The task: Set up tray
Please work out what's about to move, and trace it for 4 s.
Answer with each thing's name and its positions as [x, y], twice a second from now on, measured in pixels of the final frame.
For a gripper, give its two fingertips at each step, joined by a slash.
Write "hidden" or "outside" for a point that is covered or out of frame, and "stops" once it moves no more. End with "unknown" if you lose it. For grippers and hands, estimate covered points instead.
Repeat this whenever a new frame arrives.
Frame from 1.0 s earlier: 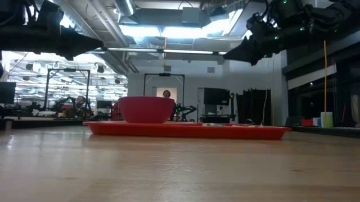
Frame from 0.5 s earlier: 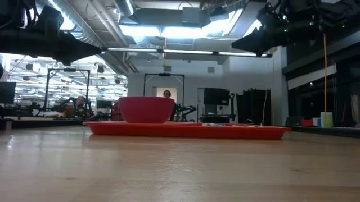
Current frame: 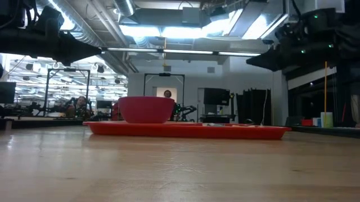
robot's right gripper: [246, 61]/[246, 61] [253, 51]/[253, 51] [254, 47]/[253, 47] [262, 49]/[261, 49] [292, 32]/[292, 33] [335, 15]/[334, 15] [342, 15]/[340, 16] [348, 13]/[347, 13] [348, 13]/[347, 13]

